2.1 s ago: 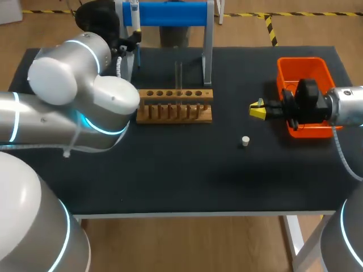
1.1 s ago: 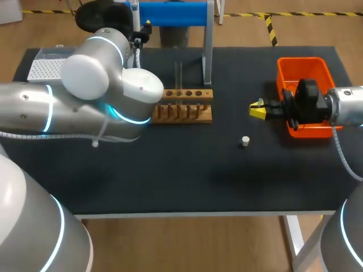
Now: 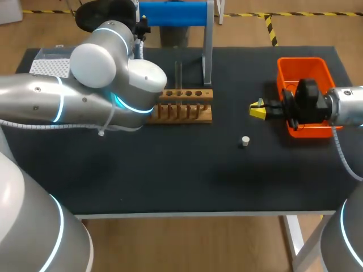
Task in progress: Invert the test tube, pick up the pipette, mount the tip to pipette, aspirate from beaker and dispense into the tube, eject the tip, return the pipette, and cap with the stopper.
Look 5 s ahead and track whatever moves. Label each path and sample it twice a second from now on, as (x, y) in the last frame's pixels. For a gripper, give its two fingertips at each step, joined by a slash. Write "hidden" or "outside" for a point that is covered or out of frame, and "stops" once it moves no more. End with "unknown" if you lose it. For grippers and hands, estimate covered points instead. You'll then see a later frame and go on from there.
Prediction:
white and blue pipette: (136, 26) (136, 26) (136, 26) hidden hidden hidden (134, 18) (132, 18) (129, 18) (131, 19) (137, 19)
robot's left gripper: (126, 16)/(142, 17) (126, 13)/(140, 14) (126, 13)/(140, 14) (128, 14)/(140, 14) (130, 13)/(137, 13) (128, 4)/(135, 5) (129, 4)/(137, 5) (130, 2)/(138, 4) (127, 3)/(134, 6) (130, 2)/(137, 5) (140, 1)/(146, 5)

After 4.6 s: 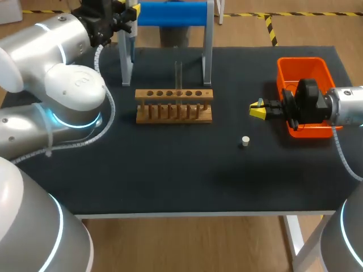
white and blue pipette: (132, 19) (139, 19) (156, 24) (174, 29) (191, 33) (196, 29) (197, 26) stops
translucent blue pipette tip: (259, 107) (259, 107) (259, 107) (259, 107) (259, 107) (259, 107) (259, 107) (259, 107) (259, 107) (258, 107) (248, 104)
robot's left gripper: (132, 2)/(139, 6) (143, 1)/(148, 5) (161, 10)/(164, 16) (177, 16)/(180, 22) (198, 16)/(201, 22) (204, 12)/(207, 19) (204, 8)/(207, 15) stops
robot's right gripper: (248, 111)/(248, 109) (248, 111)/(248, 109) (248, 111)/(248, 109) (248, 111)/(248, 109) (248, 111)/(248, 109) (248, 111)/(248, 109) (248, 111)/(248, 109) (248, 111)/(248, 109) (248, 111)/(248, 109) (248, 111)/(248, 109) (236, 108)/(235, 107)

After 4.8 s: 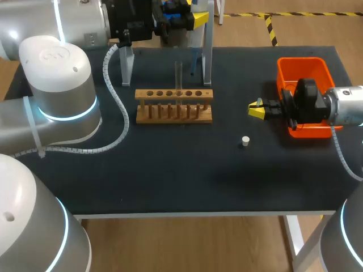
translucent blue pipette tip: (258, 107) (233, 100) (212, 95) (210, 97) (208, 98) (204, 95) (199, 91) (196, 88) (194, 86) stops
robot's right gripper: (246, 111)/(246, 109) (223, 104)/(222, 102) (202, 99)/(201, 98) (200, 102)/(200, 101) (199, 103)/(198, 102) (193, 99)/(193, 98) (188, 95)/(188, 94) (186, 93)/(185, 91) (184, 92)/(184, 90) stops

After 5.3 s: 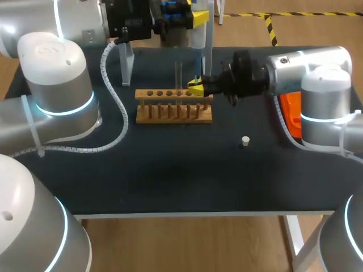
white and blue pipette: (199, 25) (199, 25) (199, 25) (199, 24) (199, 24) (199, 24) (199, 25) (199, 26) (199, 26) (196, 26) (175, 29)
translucent blue pipette tip: (196, 85) (197, 85) (197, 85) (197, 84) (197, 84) (196, 84) (196, 85) (196, 86) (196, 86) (193, 86) (172, 88)
robot's left gripper: (205, 7)/(208, 13) (205, 7)/(208, 13) (205, 7)/(208, 13) (205, 6)/(208, 12) (205, 6)/(208, 12) (205, 4)/(208, 10) (205, 7)/(208, 13) (205, 8)/(208, 13) (205, 8)/(208, 13) (205, 8)/(208, 13) (180, 14)/(183, 20)
robot's right gripper: (186, 89)/(186, 88) (187, 89)/(187, 88) (186, 90)/(186, 89) (186, 89)/(186, 88) (186, 89)/(186, 87) (186, 85)/(185, 83) (186, 88)/(185, 81) (201, 111)/(197, 88) (210, 114)/(205, 90) stops

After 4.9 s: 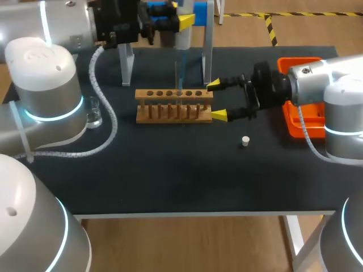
white and blue pipette: (184, 27) (138, 39) (114, 42) (91, 45) (77, 47) stops
translucent blue pipette tip: (180, 86) (139, 94) (120, 95) (100, 96) (88, 96) stops
robot's left gripper: (188, 10)/(192, 16) (140, 23)/(143, 30) (99, 29)/(102, 35) (81, 31)/(84, 37) (78, 30)/(81, 36) stops
robot's right gripper: (209, 114)/(205, 90) (209, 114)/(205, 90) (209, 114)/(205, 90) (209, 114)/(205, 90) (209, 114)/(205, 90) (209, 114)/(205, 90) (202, 116)/(198, 92) (162, 119)/(162, 94) (139, 127)/(144, 102) (127, 131)/(137, 108) (119, 129)/(131, 107)

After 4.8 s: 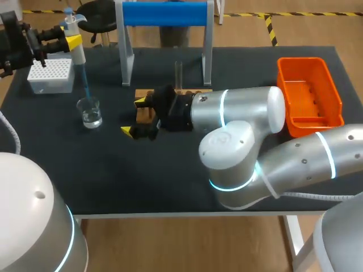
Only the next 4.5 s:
white and blue pipette: (77, 47) (77, 47) (77, 47) (77, 47) (75, 49) (74, 55) (77, 63) (81, 70) (79, 73) (78, 73)
translucent blue pipette tip: (88, 96) (88, 96) (88, 96) (88, 96) (86, 98) (86, 101) (89, 106) (93, 110) stops
robot's left gripper: (78, 30)/(81, 36) (78, 30)/(81, 36) (78, 30)/(81, 36) (78, 30)/(81, 36) (76, 33)/(79, 38) (74, 39)/(77, 45) (82, 49)/(85, 54) (82, 55)/(84, 60) (80, 57)/(83, 62) (79, 57)/(82, 62)
robot's right gripper: (121, 129)/(133, 106) (117, 131)/(130, 110) (114, 132)/(128, 110) stops

